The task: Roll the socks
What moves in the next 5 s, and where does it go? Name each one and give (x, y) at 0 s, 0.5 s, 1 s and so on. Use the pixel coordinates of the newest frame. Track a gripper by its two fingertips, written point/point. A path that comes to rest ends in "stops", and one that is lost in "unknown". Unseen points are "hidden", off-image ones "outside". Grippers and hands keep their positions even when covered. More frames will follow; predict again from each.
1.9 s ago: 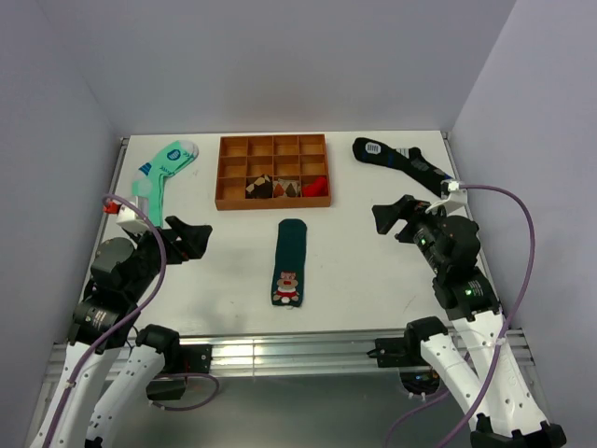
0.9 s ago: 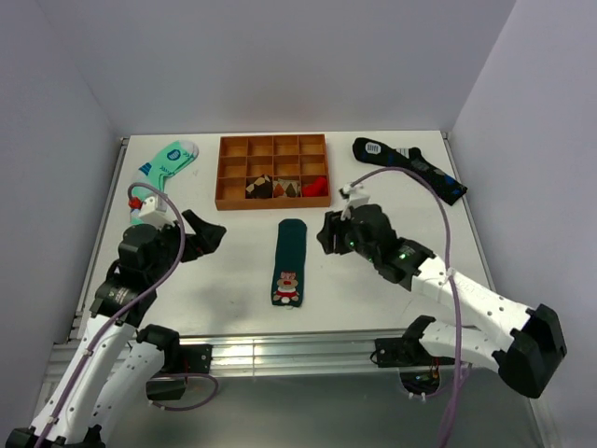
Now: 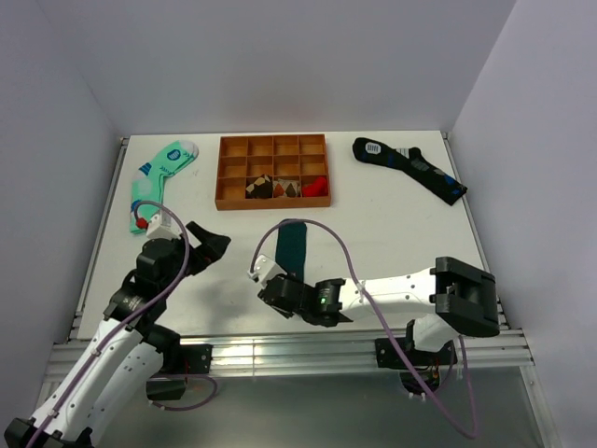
robot's left gripper: (206, 251)/(227, 238) (187, 239)/(205, 217) (180, 234)/(196, 211) (181, 233)/(198, 211) (183, 236)/(200, 214) (184, 239)/(202, 217) (187, 243)/(203, 222) (197, 252)/(211, 237) (220, 257)/(228, 251) (251, 272)/(259, 271) (260, 273)/(267, 273)
robot's right gripper: (278, 298)/(287, 286) (275, 304)/(282, 293) (276, 307)/(282, 297) (277, 309)/(282, 299) (276, 305)/(281, 296) stops

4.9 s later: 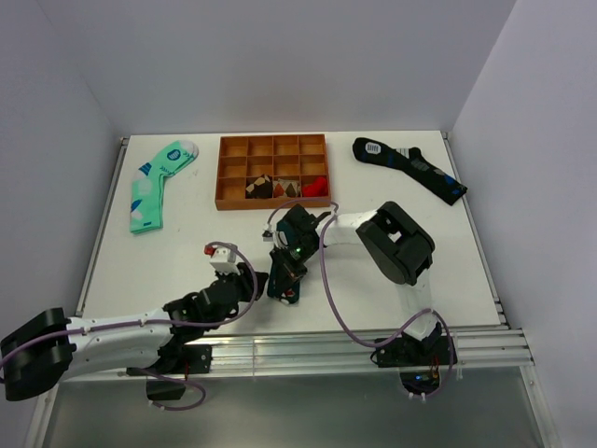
robot's left gripper: (259, 273)/(267, 273) (261, 283)/(269, 284) (263, 287)/(273, 289) (263, 288)/(273, 290) (266, 287)/(277, 288) (276, 285)/(278, 285) (278, 284)/(278, 284) (279, 285)/(279, 285) (281, 284)/(281, 284) (277, 282)/(277, 282) (274, 282)/(274, 282)
robot's right gripper: (277, 295)/(277, 295) (278, 296)/(279, 296) (279, 296)/(279, 296) (279, 296)/(279, 296) (279, 297)/(280, 297) (280, 297)/(280, 297) (278, 296)/(281, 295) (284, 286)/(291, 283) (291, 275)/(299, 270) (307, 284)/(316, 278) (299, 291)/(309, 281)

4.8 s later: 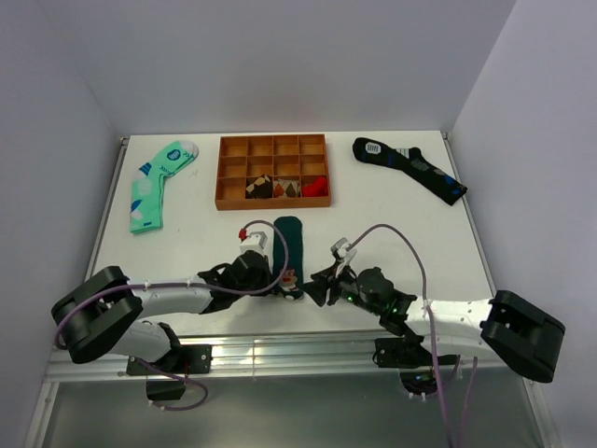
robot's left gripper: (276, 282)/(276, 282) (272, 283)/(272, 283) (272, 282)/(272, 282) (273, 282)/(273, 282) (273, 281)/(273, 281) (274, 281)/(274, 281) (270, 286)/(270, 286) (266, 286)/(272, 286) (261, 293)/(273, 295) (263, 291)/(277, 293) (266, 292)/(281, 296)
robot's right gripper: (301, 285)/(310, 276) (292, 297)/(303, 286) (285, 302)/(296, 290) (286, 302)/(296, 291) (289, 297)/(293, 292) (291, 288)/(291, 287) (288, 300)/(289, 300) (295, 301)/(295, 301) (294, 300)/(294, 300) stops

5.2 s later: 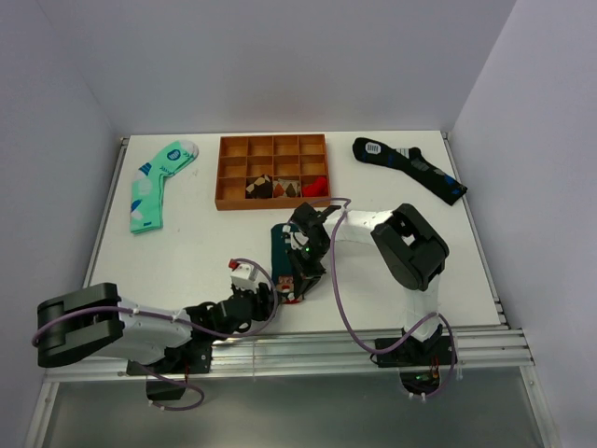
dark green reindeer socks: (286, 263) (287, 263) (293, 262) (297, 264) (298, 268) (298, 274) (298, 280) (298, 286) stops
robot's left gripper: (267, 293)/(281, 297) (270, 290)/(284, 293) (278, 287)/(287, 289) (284, 287)/(287, 287) (285, 292)/(288, 292) (283, 306)/(286, 306) (281, 310)/(284, 310) stops
robot's right gripper: (296, 296)/(297, 296) (297, 296)/(298, 296) (298, 297)/(298, 297) (298, 297)/(300, 297) (299, 282)/(307, 281) (306, 284)/(312, 282) (292, 303)/(297, 299) (289, 315)/(294, 310) (282, 316)/(288, 310) (281, 323)/(288, 316) (281, 322)/(287, 316)

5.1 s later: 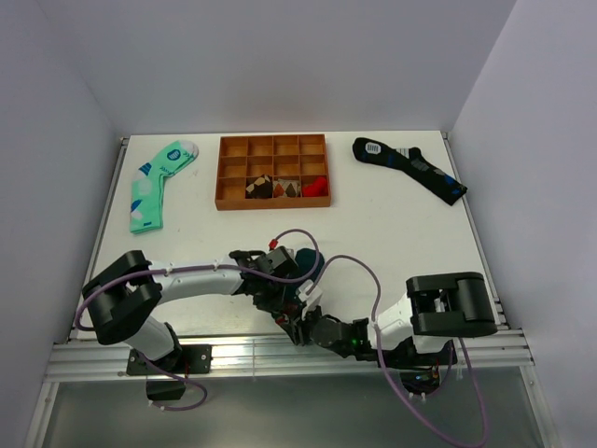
robot's left gripper: (278, 312)/(281, 313) (277, 312)/(280, 312) (278, 312)/(281, 313) (273, 308)/(278, 308) (271, 293)/(276, 293) (273, 290)/(279, 289) (268, 300)/(277, 299) (267, 302)/(277, 301) (270, 307)/(279, 308) (273, 309)/(281, 309) (282, 305)/(286, 305)
robot's right gripper: (279, 323)/(287, 316) (278, 324)/(286, 317) (280, 322)/(286, 318) (278, 321)/(281, 319) (284, 322)/(286, 321) (286, 320)/(287, 320) (287, 319)/(288, 319) stops

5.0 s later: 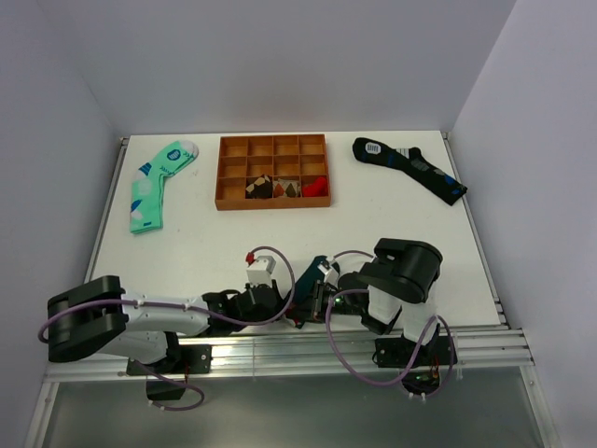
robot's right gripper: (289, 316)/(290, 317) (289, 310)/(293, 312) (303, 291)/(313, 294) (324, 280)/(333, 283) (316, 262)/(323, 264) (314, 257)/(322, 258) (328, 266)/(336, 267) (305, 300)/(313, 297) (294, 312)/(304, 305) (292, 311)/(301, 304) (292, 316)/(300, 310)

